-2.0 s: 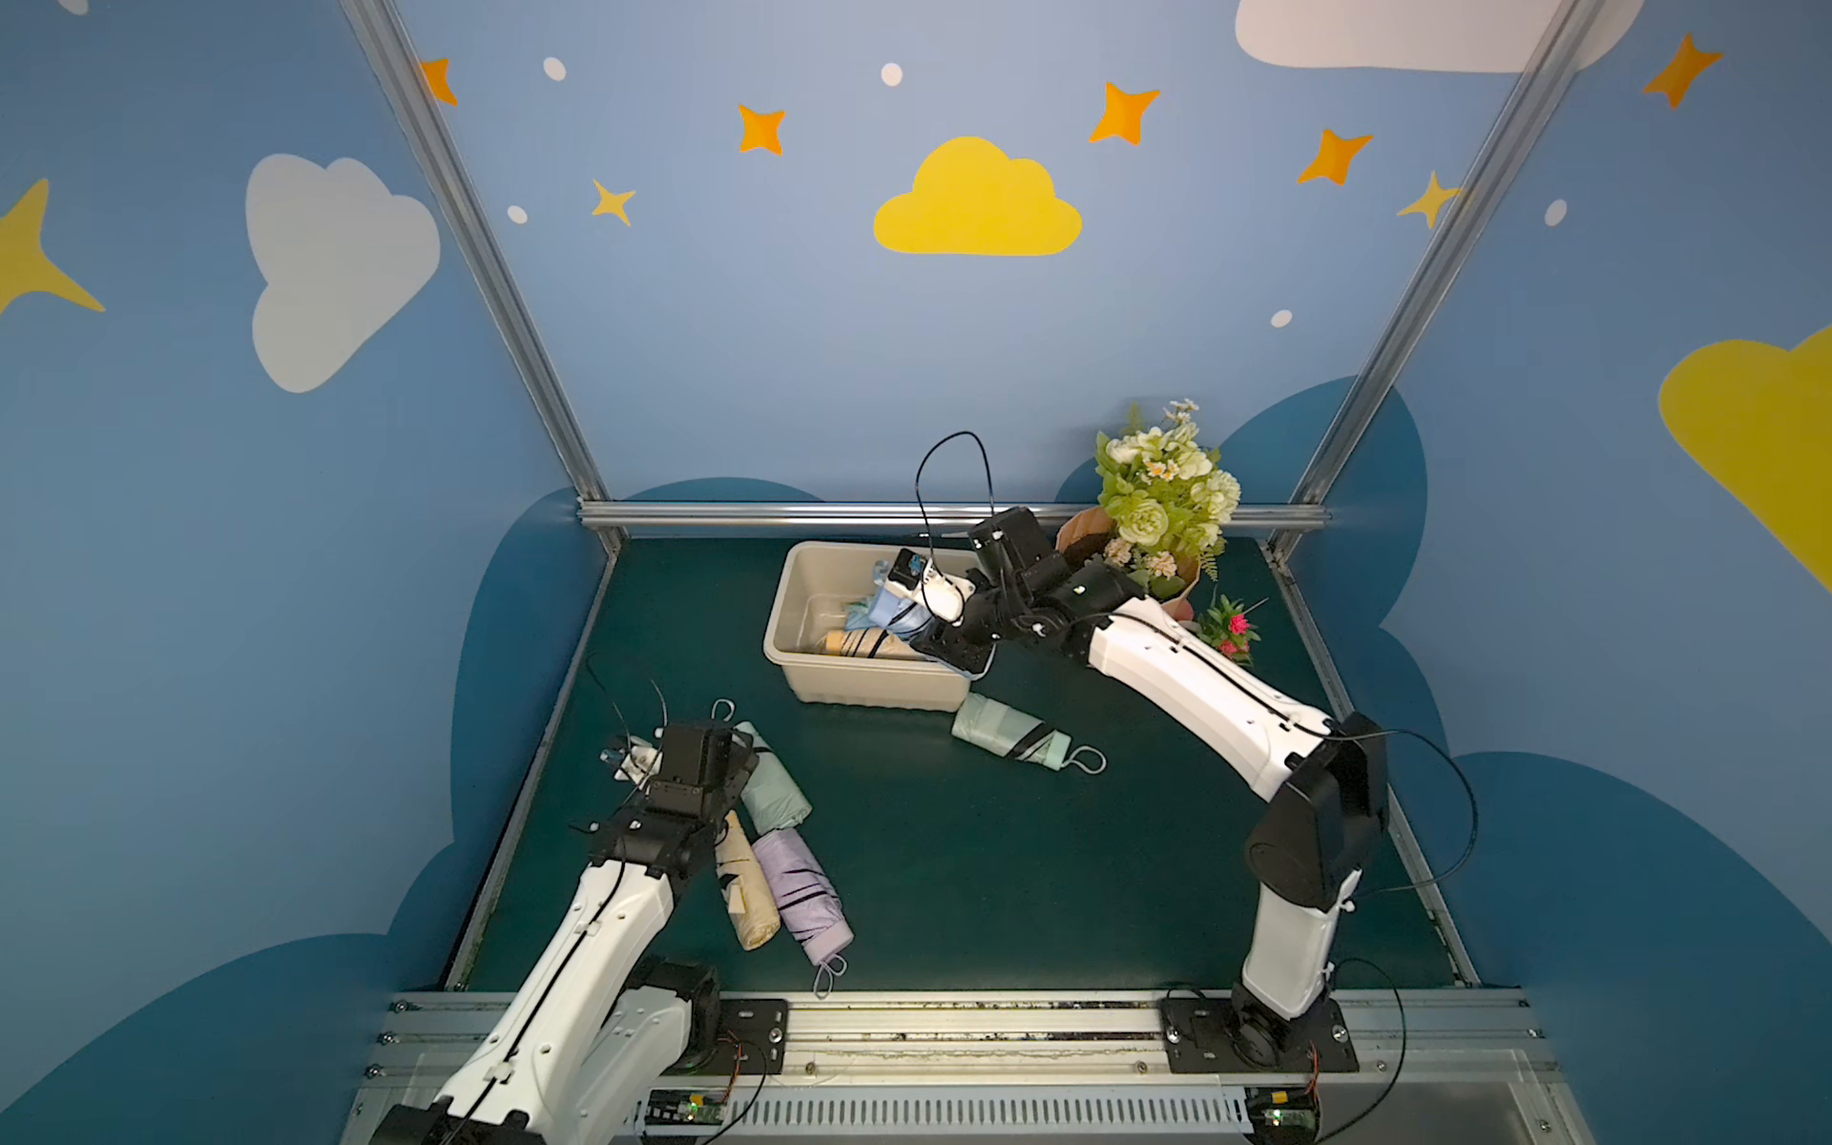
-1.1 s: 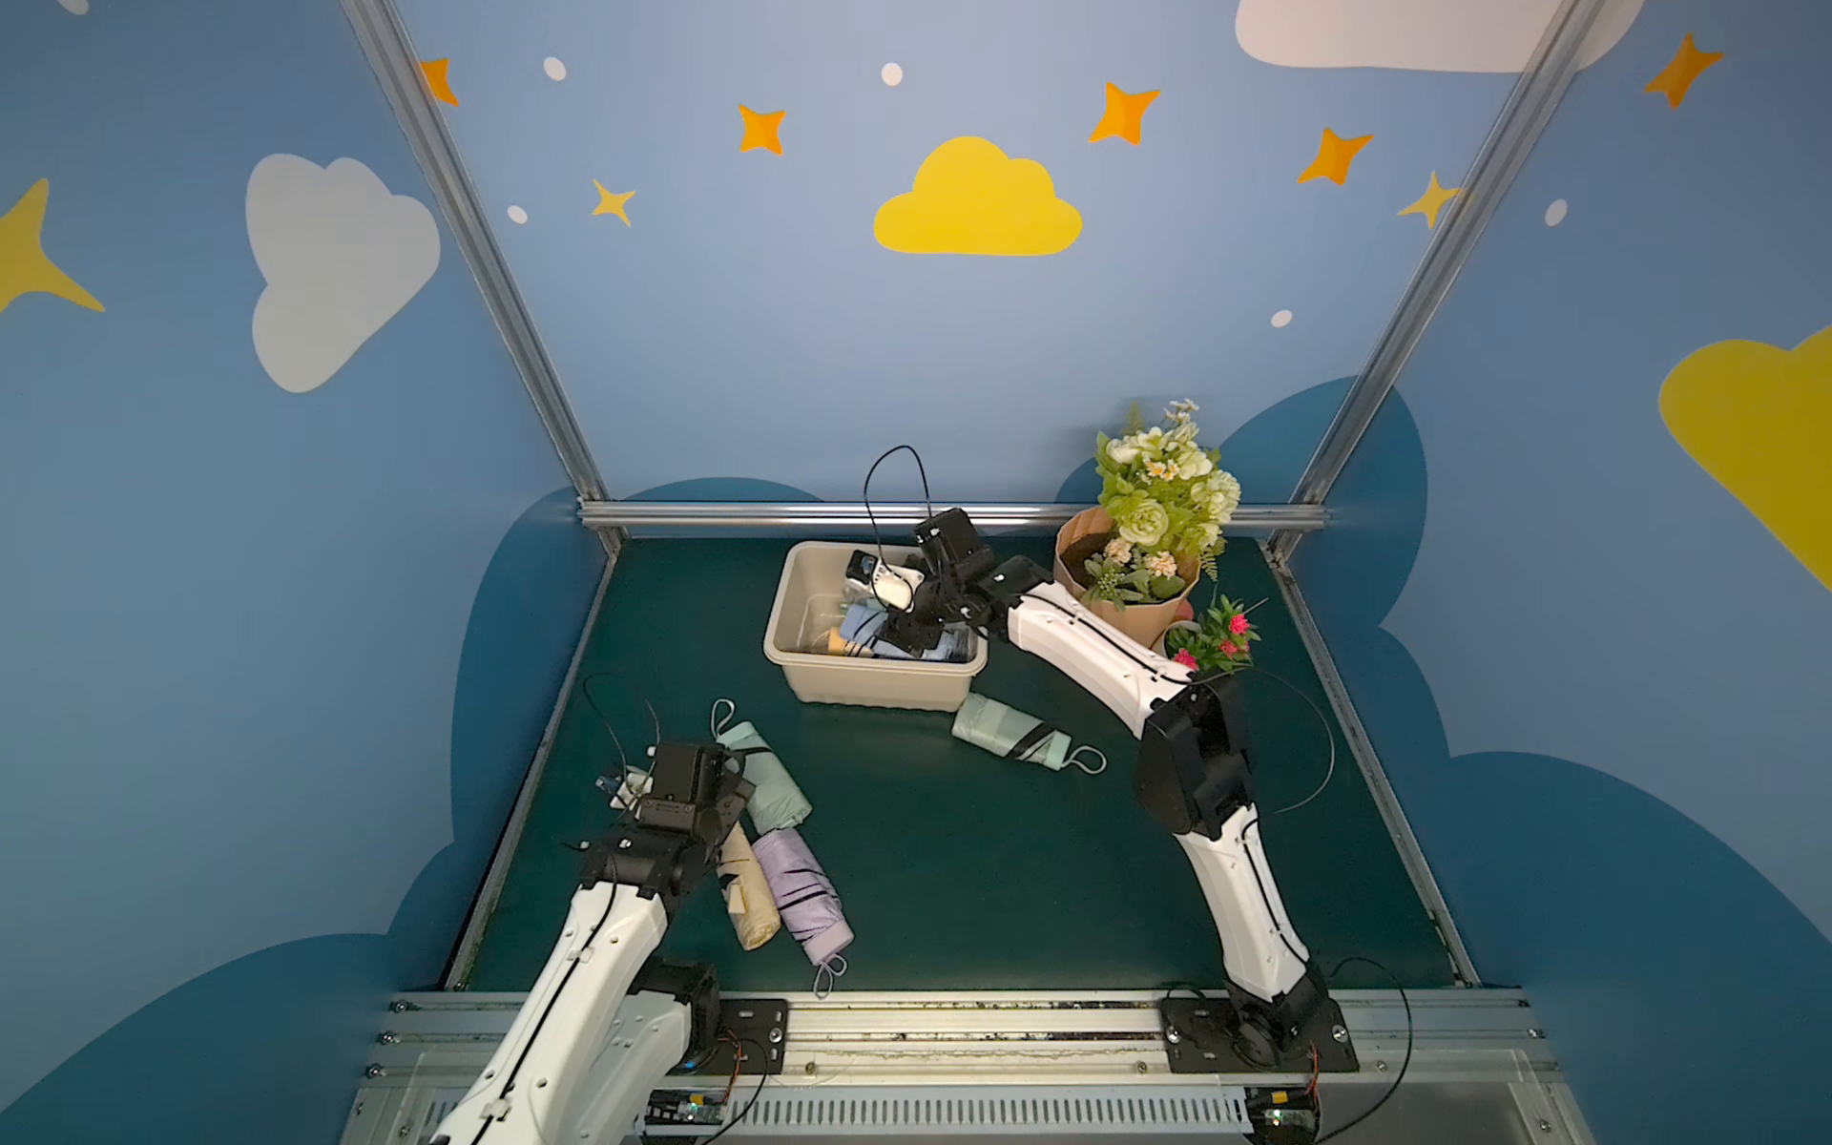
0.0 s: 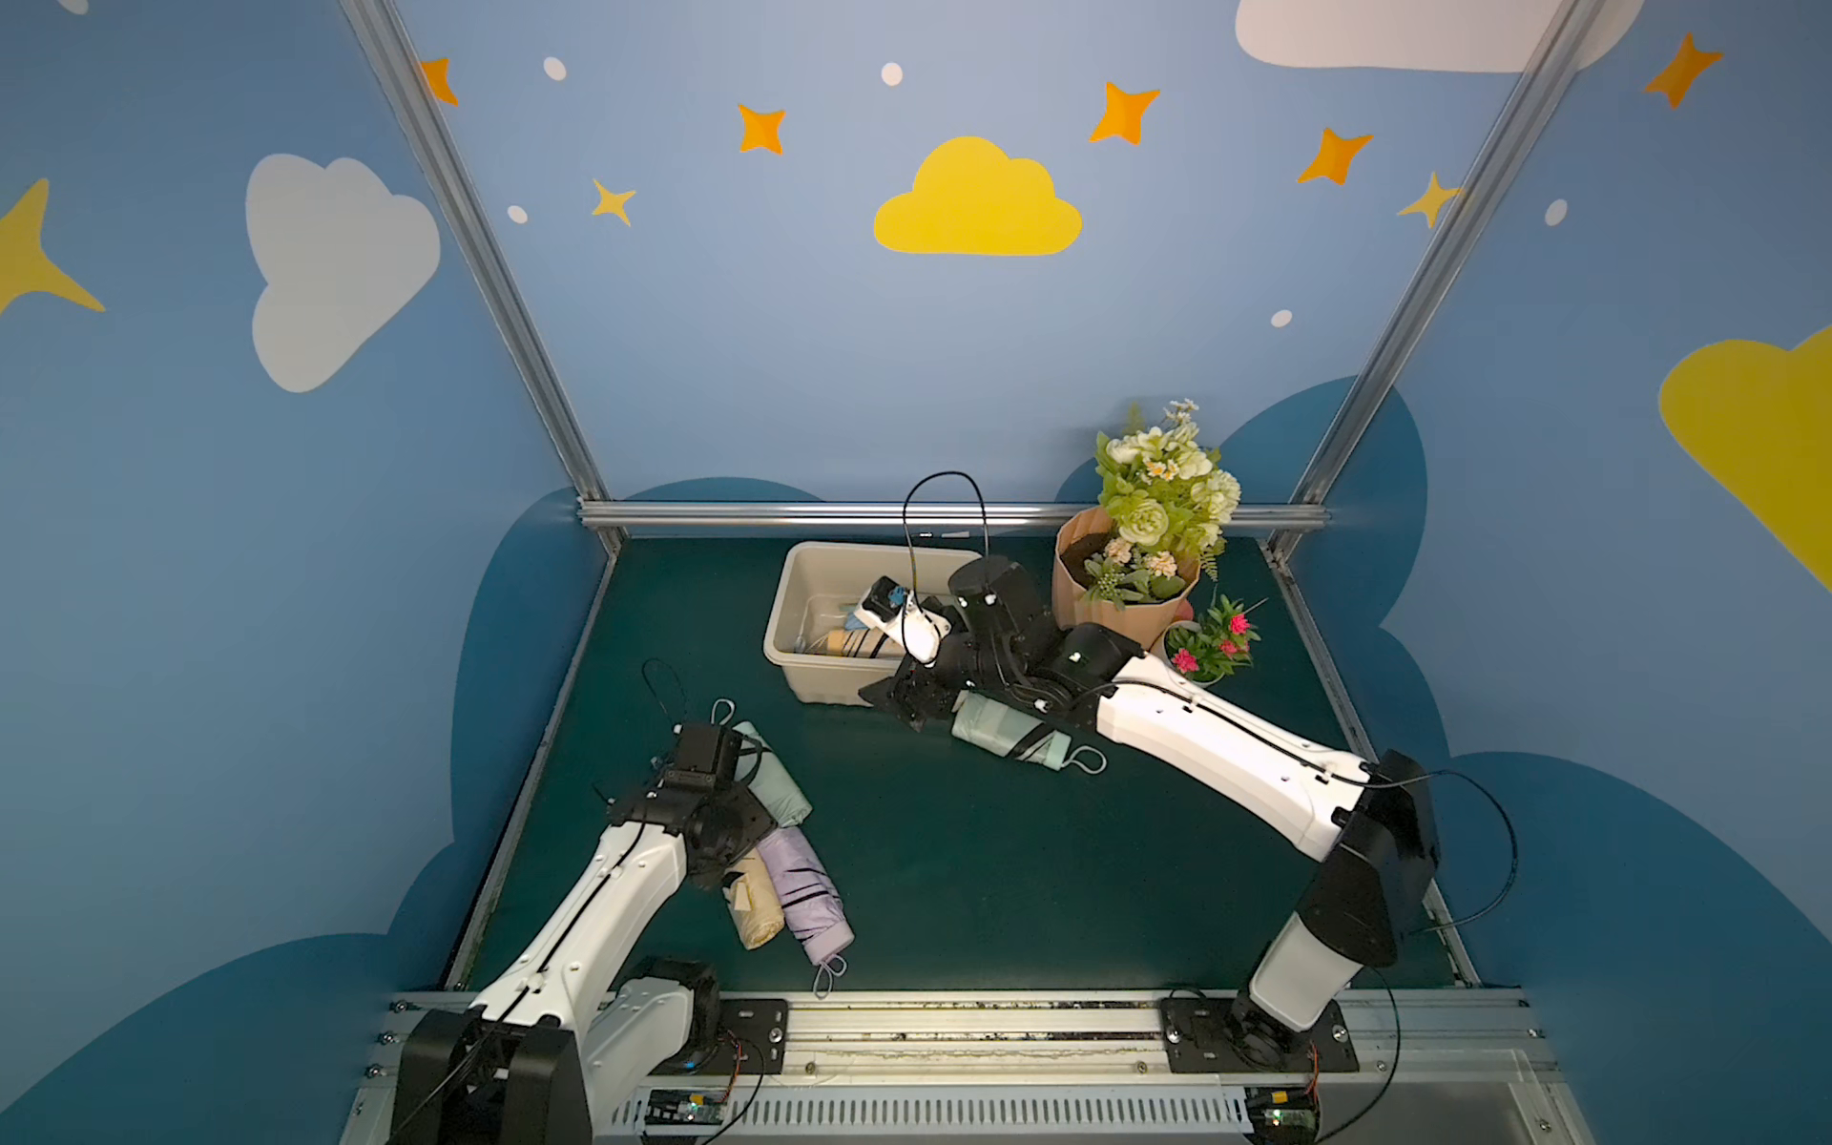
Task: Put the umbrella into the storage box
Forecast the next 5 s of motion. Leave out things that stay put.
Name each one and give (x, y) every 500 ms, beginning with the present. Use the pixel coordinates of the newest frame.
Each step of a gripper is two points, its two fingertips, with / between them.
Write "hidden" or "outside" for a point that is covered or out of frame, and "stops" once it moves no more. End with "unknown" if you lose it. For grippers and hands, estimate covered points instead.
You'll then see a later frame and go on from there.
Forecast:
beige folded umbrella: (741, 882) (741, 882) (741, 882) (738, 885) (735, 856) (754, 764) (797, 649) (871, 604) (903, 615) stops
left gripper: (773, 833)/(713, 885) (770, 836)/(713, 885) (764, 842)/(716, 882) (753, 840)/(714, 877) (738, 820)/(708, 854) (744, 739)/(721, 772) (782, 628)/(768, 666) (860, 584)/(849, 621) (898, 597)/(880, 628) (892, 578)/(870, 615) (824, 524)/(811, 579)
right gripper: (862, 696)/(905, 667) (870, 693)/(913, 667) (870, 693)/(913, 667) (870, 693)/(913, 667) (871, 692)/(914, 666) (887, 685)/(930, 660) (929, 676)/(969, 653) (963, 669)/(1004, 651) (983, 671)/(1023, 654) (974, 684)/(1014, 667) (921, 731)/(961, 712)

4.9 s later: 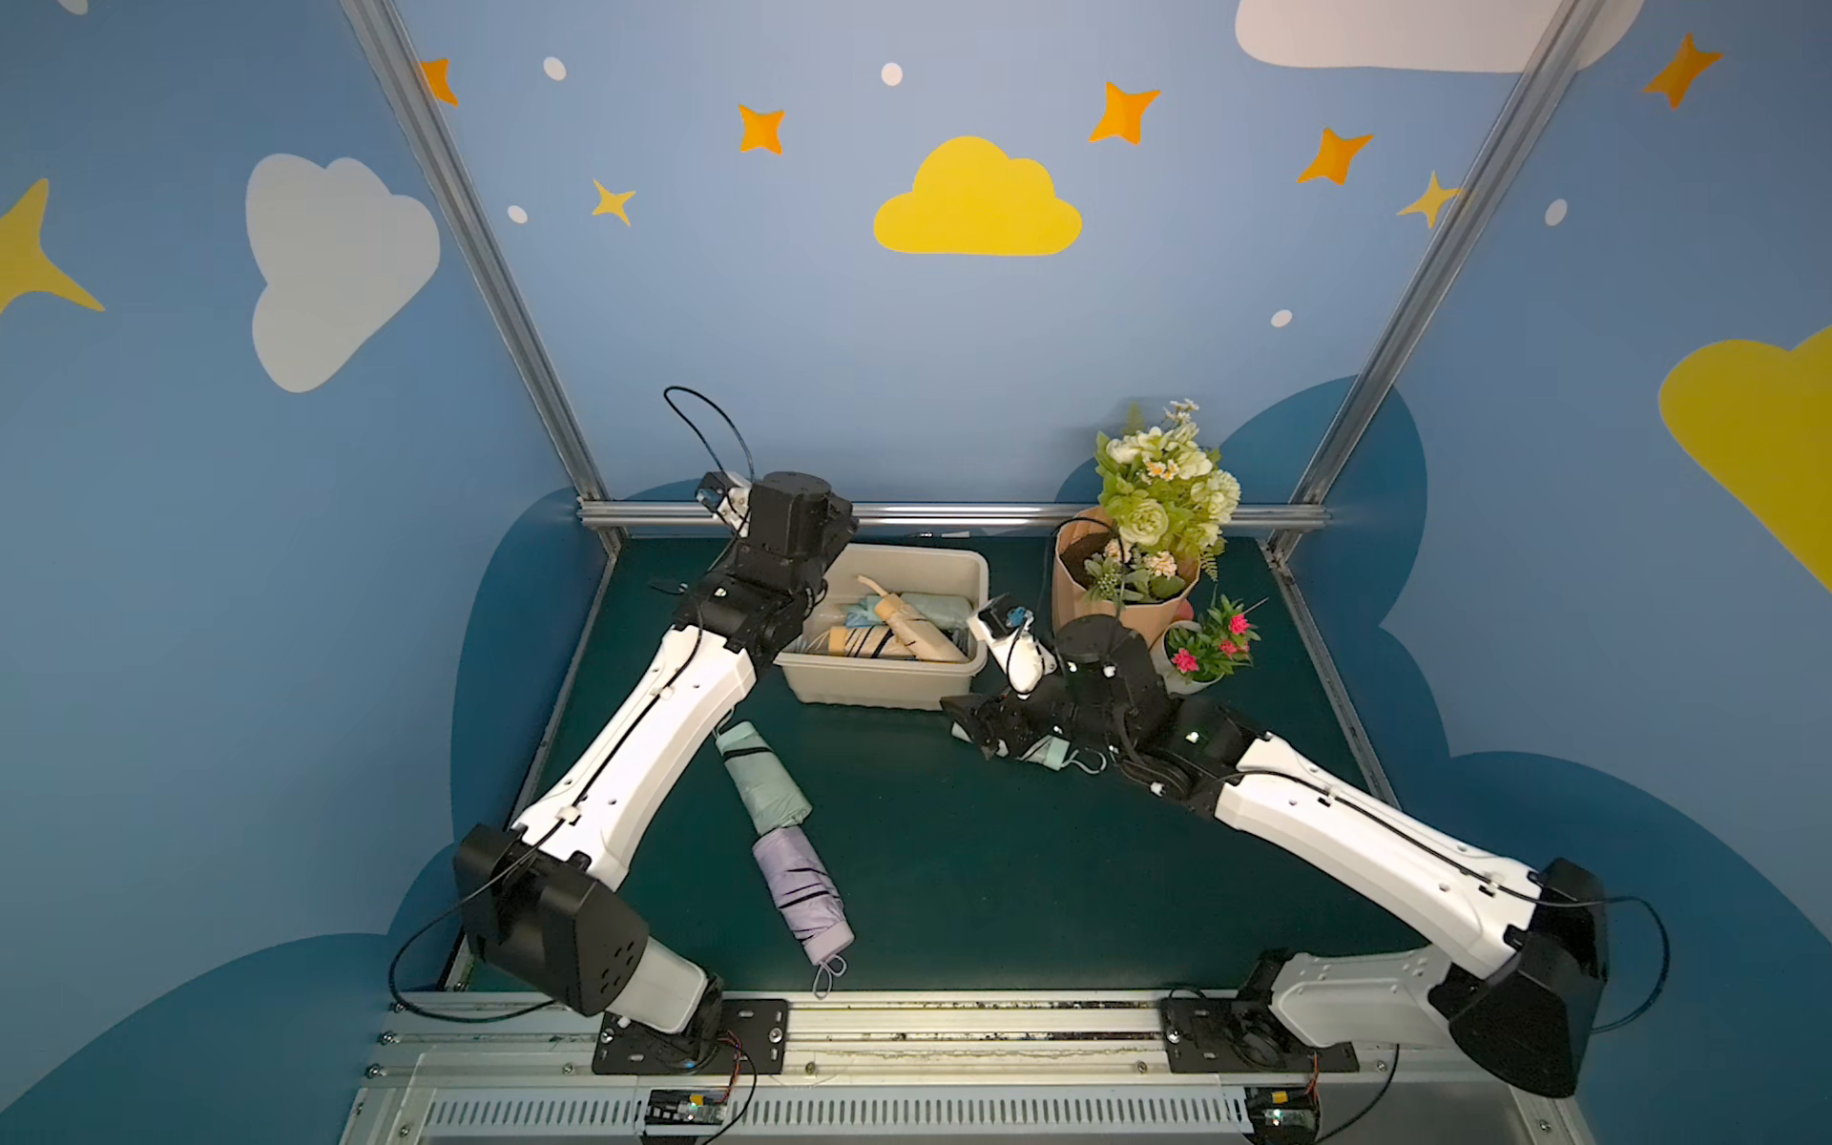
mint green folded umbrella: (761, 779) (761, 779) (761, 779) (761, 779) (761, 779) (761, 781) (760, 783) (747, 778) (791, 707) (850, 621) (875, 607)
left gripper: (850, 515)/(830, 572) (716, 558)/(733, 607) (635, 588)/(674, 642) (599, 619)/(648, 673) (603, 621)/(651, 675) (606, 619)/(655, 674) (599, 620)/(650, 675) (584, 623)/(638, 680) (607, 658)/(650, 710) (640, 701)/(668, 747) (694, 744)/(707, 791)
right gripper: (942, 707)/(982, 690) (837, 831)/(877, 800) (790, 868)/(814, 802) (750, 826)/(784, 770) (735, 821)/(780, 768) (738, 813)/(779, 773) (743, 810)/(777, 776) (742, 801)/(771, 769) (787, 730)/(816, 699) (844, 644)/(873, 615) (867, 625)/(896, 598)

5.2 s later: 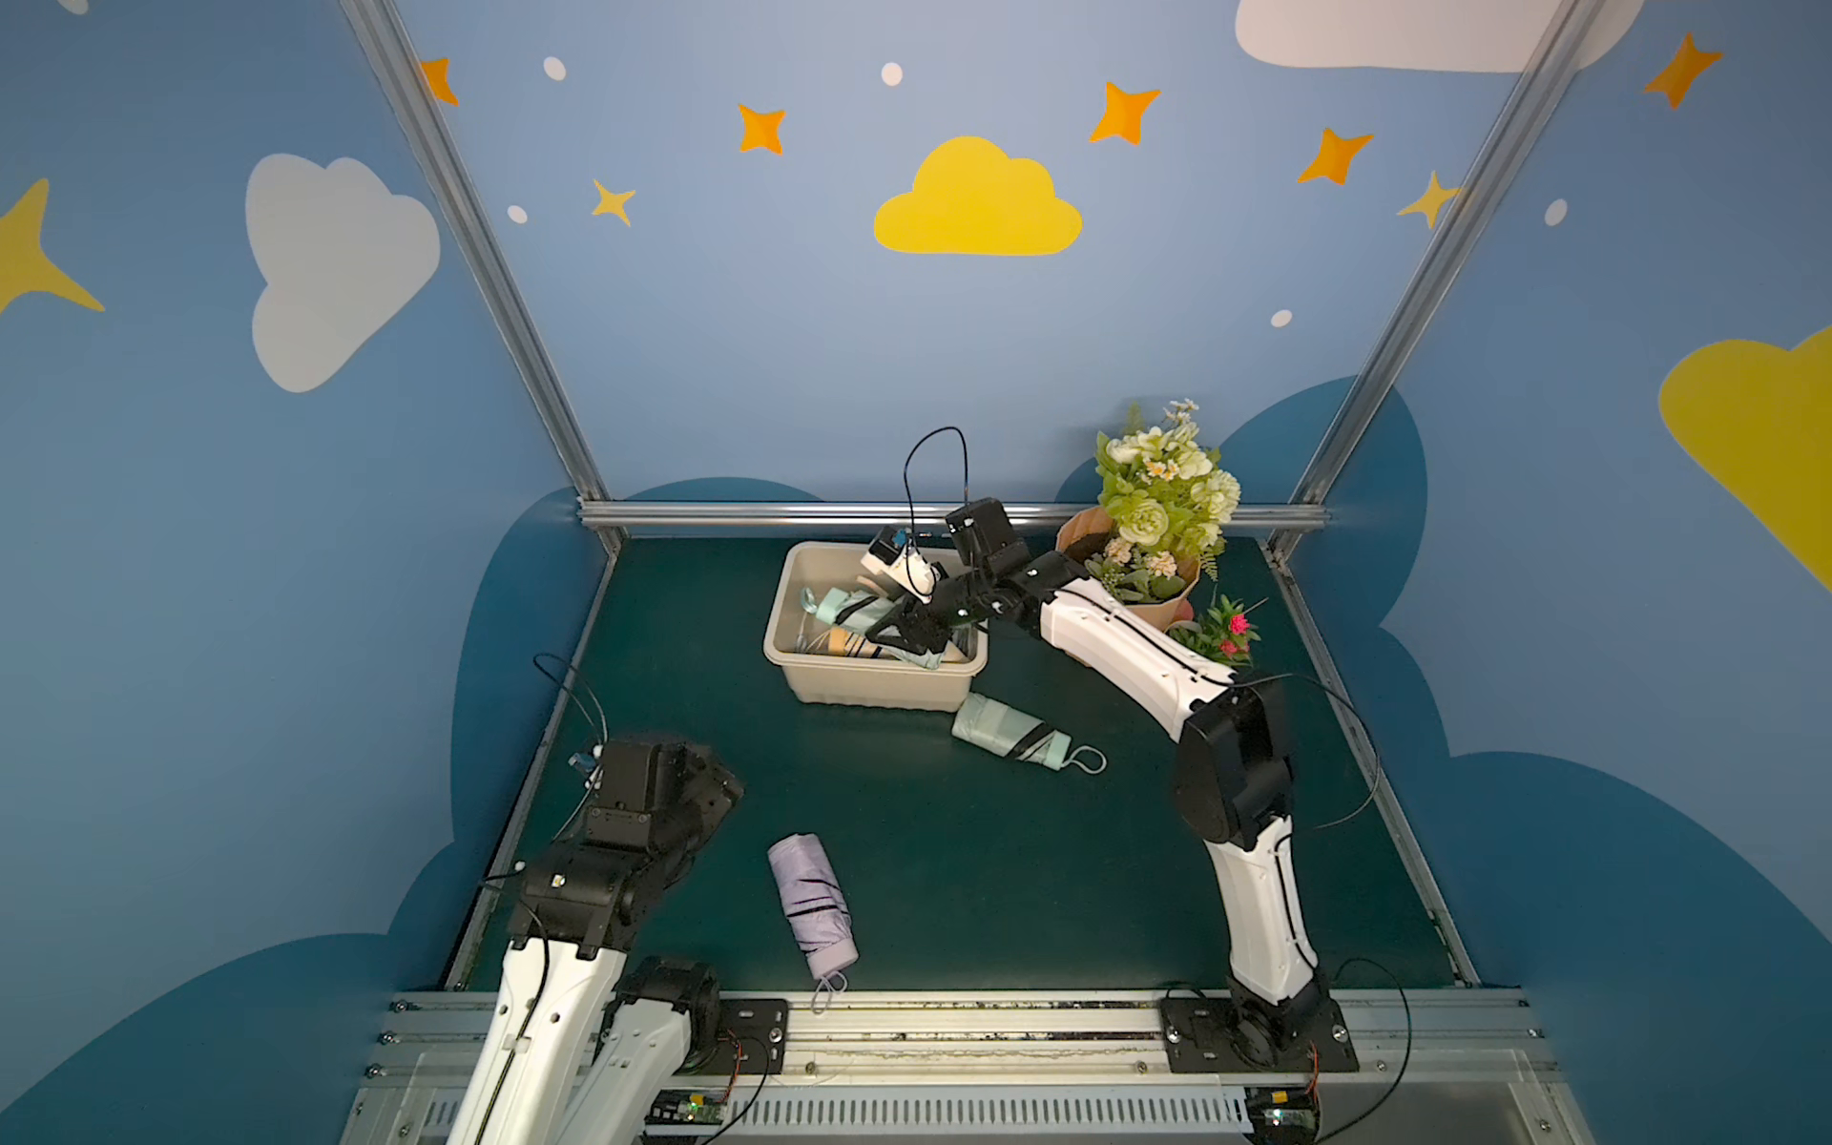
lavender folded umbrella: (813, 905) (813, 905) (813, 905) (816, 899) (817, 877) (801, 796) (787, 706) (831, 635) (885, 594) (914, 593) (919, 597)
left gripper: (721, 761)/(727, 810) (776, 815)/(727, 885) (812, 843)/(745, 913) (830, 856)/(763, 898) (829, 841)/(772, 861) (822, 770)/(773, 792) (818, 688)/(776, 718) (853, 628)/(820, 656) (904, 594)/(878, 618) (936, 589)/(913, 617) (940, 565)/(912, 595)
right gripper: (867, 635)/(896, 610) (854, 625)/(893, 591) (868, 645)/(911, 611) (892, 666)/(935, 636) (907, 673)/(950, 645) (918, 665)/(960, 639) (928, 652)/(968, 629) (946, 639)/(986, 619) (976, 643)/(1017, 623) (1004, 652)/(1044, 635) (1013, 669)/(1053, 655)

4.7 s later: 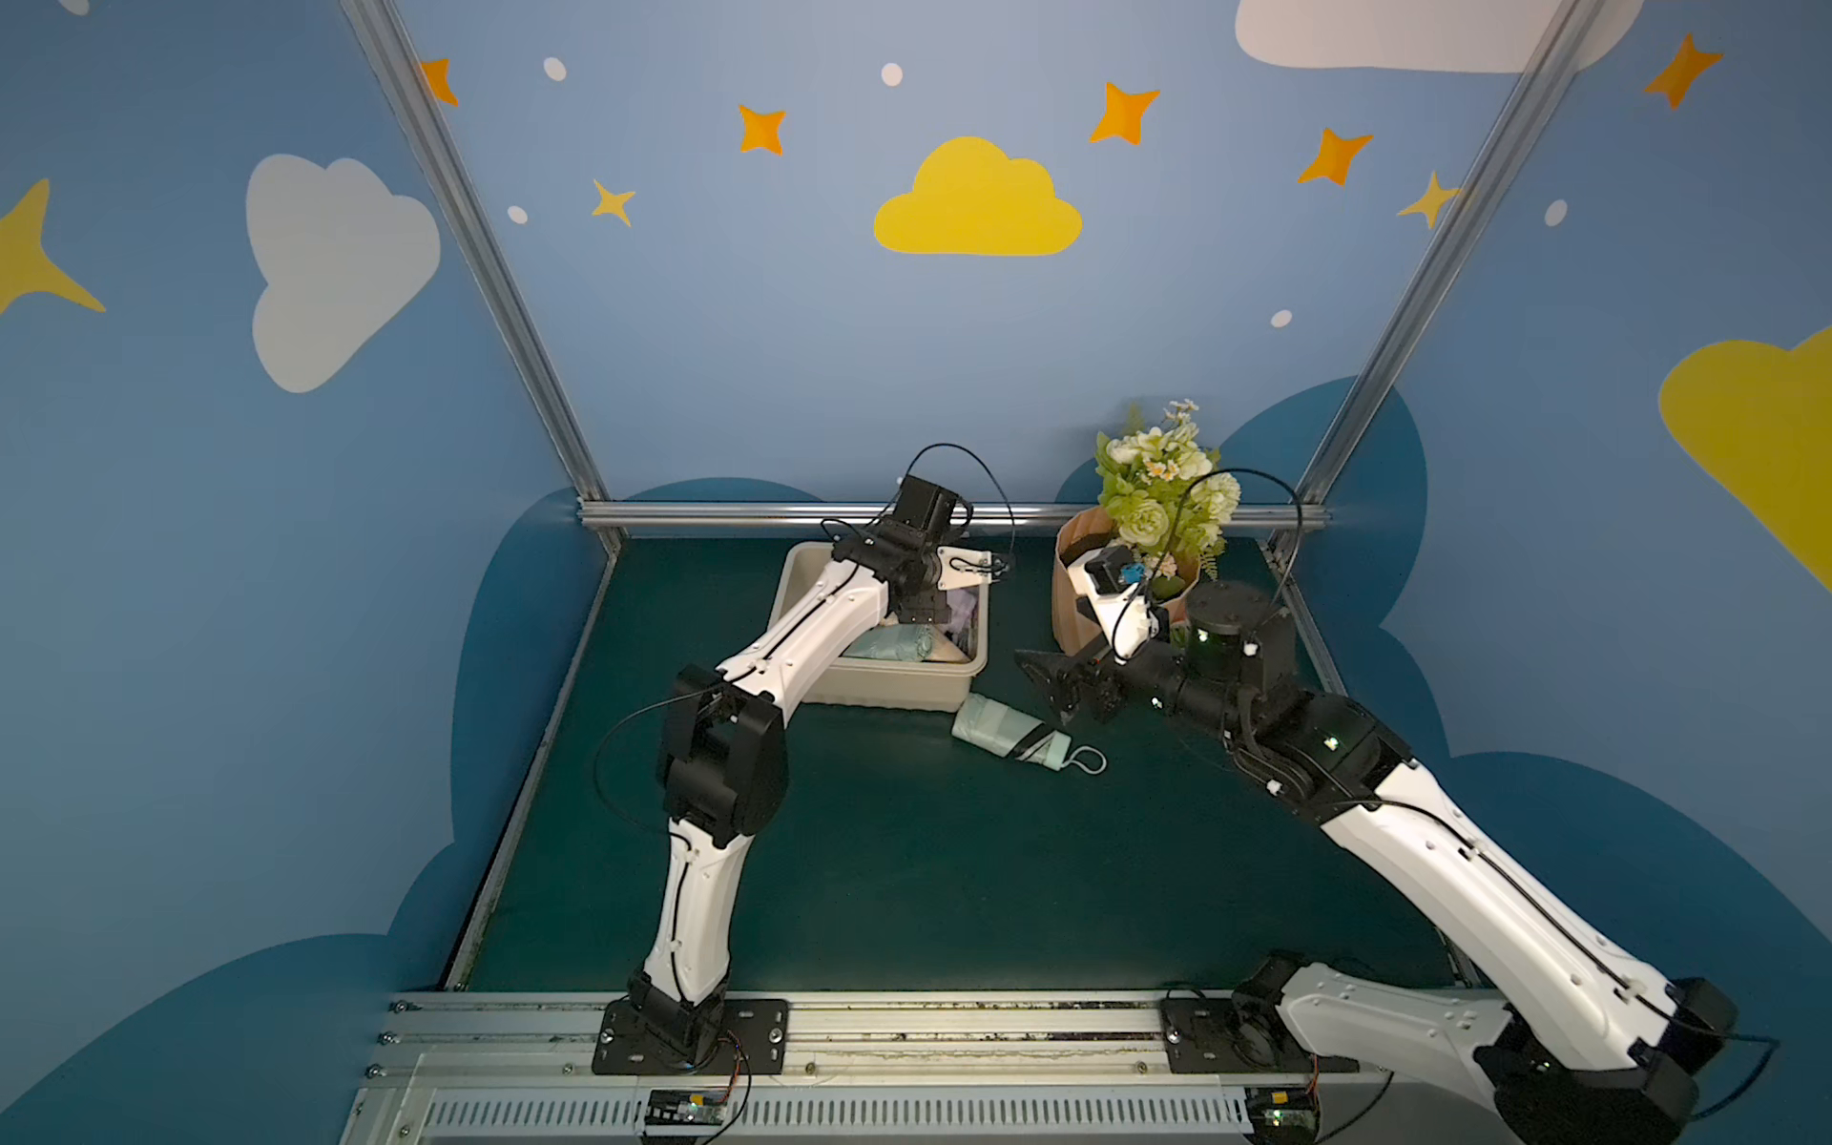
mint green folded umbrella: (1011, 733) (1011, 733) (1011, 733) (1011, 733) (1011, 733) (1011, 733) (1011, 738) (1013, 763) stops
left gripper: (942, 593)/(919, 621) (939, 547)/(907, 578) (850, 572)/(842, 647) (801, 581)/(804, 647) (787, 593)/(793, 658) (773, 604)/(784, 670) (770, 609)/(782, 675) (768, 615)/(782, 681) (755, 615)/(772, 681) (747, 618)/(767, 684) (744, 630)/(767, 690)
right gripper: (1013, 656)/(1053, 641) (1013, 678)/(1053, 664) (988, 739)/(1033, 716) (988, 764)/(1025, 713) (1013, 761)/(1036, 716) (1022, 764)/(1039, 719) (1022, 767)/(1039, 724) (1027, 792)/(1027, 744) stops

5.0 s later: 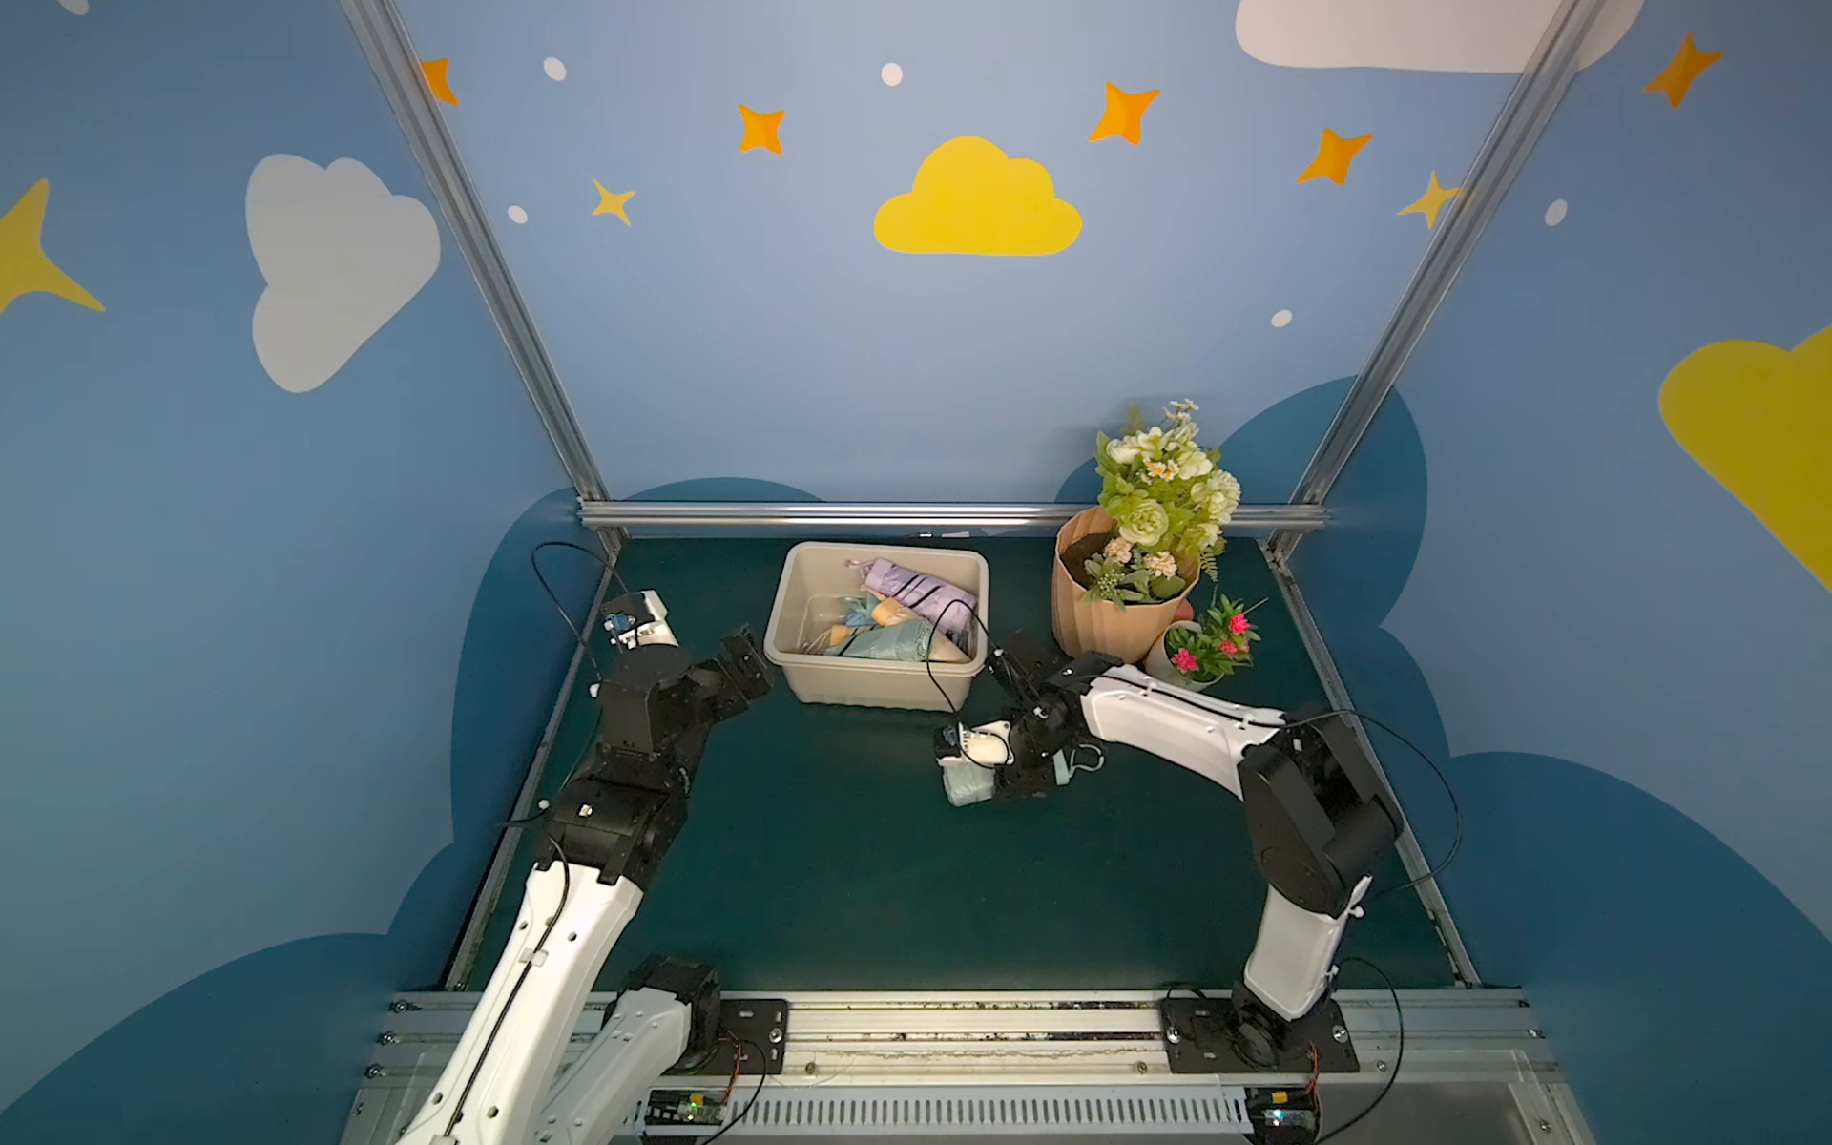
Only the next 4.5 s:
mint green folded umbrella: (1005, 773) (990, 732) (966, 673) (935, 627) (904, 611) stops
left gripper: (744, 630)/(767, 690) (742, 646)/(762, 706) (746, 675)/(766, 733) (749, 693)/(768, 750) (758, 709)/(773, 763) (766, 710)/(778, 764) (769, 714)/(776, 762) (754, 700)/(760, 748) (755, 691)/(758, 737) (766, 702)/(768, 746)
right gripper: (1025, 793)/(1016, 750) (1006, 755)/(997, 712) (976, 698)/(970, 653) (943, 655)/(941, 609) (907, 639)/(909, 594) (893, 648)/(907, 585) (957, 677)/(967, 623) (1138, 725)/(1144, 676) (1187, 726)/(1195, 682) (1166, 742)/(1174, 696)

